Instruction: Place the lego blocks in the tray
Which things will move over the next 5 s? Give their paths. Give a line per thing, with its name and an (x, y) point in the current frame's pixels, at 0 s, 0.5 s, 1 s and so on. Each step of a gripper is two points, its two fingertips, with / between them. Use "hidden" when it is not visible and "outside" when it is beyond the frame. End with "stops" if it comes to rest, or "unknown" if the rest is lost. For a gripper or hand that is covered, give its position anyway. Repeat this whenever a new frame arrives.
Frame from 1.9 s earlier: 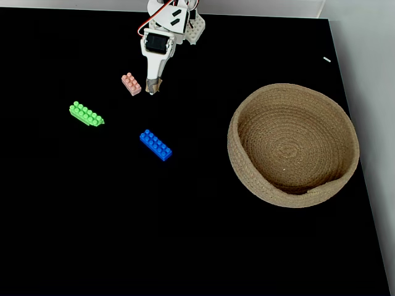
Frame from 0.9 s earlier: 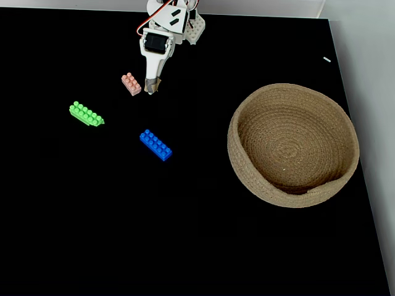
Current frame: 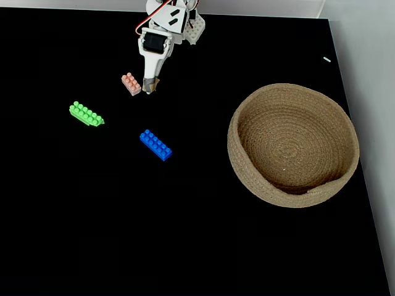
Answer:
blue lego block: (156, 145) (156, 145) (156, 145) (156, 145) (156, 145) (156, 145) (157, 144) (168, 136) (218, 115) (278, 103) (287, 108)
white robot gripper: (148, 93)/(150, 91) (147, 93)/(149, 91) (143, 101)/(151, 96) (136, 120)/(152, 105) (135, 140)/(156, 116) (140, 151)/(162, 124) (145, 154)/(161, 132) (161, 141)/(170, 127) (213, 122)/(218, 108) (279, 115)/(273, 98) (284, 124)/(282, 103)

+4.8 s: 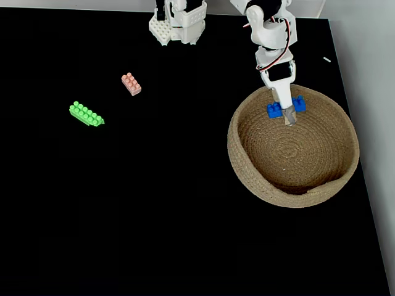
blue lego block: (286, 107) (289, 109) (293, 112) (297, 112) (292, 131) (296, 134) stops
green lego block: (86, 114) (86, 114) (86, 114) (86, 114) (86, 114) (86, 114) (86, 114) (86, 114) (86, 114) (106, 107) (145, 99)
white robot gripper: (291, 125)/(279, 102) (274, 124)/(286, 104) (256, 124)/(293, 105) (255, 118)/(302, 101) (256, 112)/(301, 95) (219, 111)/(258, 106) (134, 112)/(175, 111) (103, 118)/(144, 106) (72, 125)/(114, 101) (93, 118)/(118, 98) (141, 109)/(150, 95)

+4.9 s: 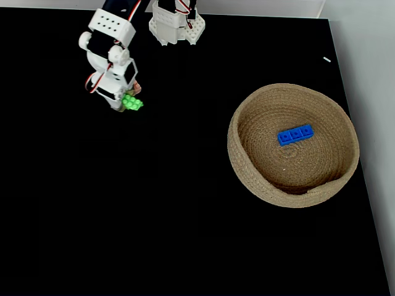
green lego block: (125, 99) (226, 99) (291, 101) (299, 109) stops
pink lego block: (131, 84) (131, 84) (131, 84) (131, 84) (131, 84) (131, 84) (137, 84) (184, 87) (263, 112) (272, 184) (276, 181)
white robot gripper: (120, 110)/(130, 96) (224, 106)/(230, 92) (266, 107)/(272, 92) (215, 115)/(227, 97) (173, 110)/(190, 90) (131, 104)/(152, 83) (126, 98)/(142, 79) (180, 95)/(187, 81) (263, 104)/(267, 92) (278, 115)/(282, 107) (253, 99)/(255, 97)

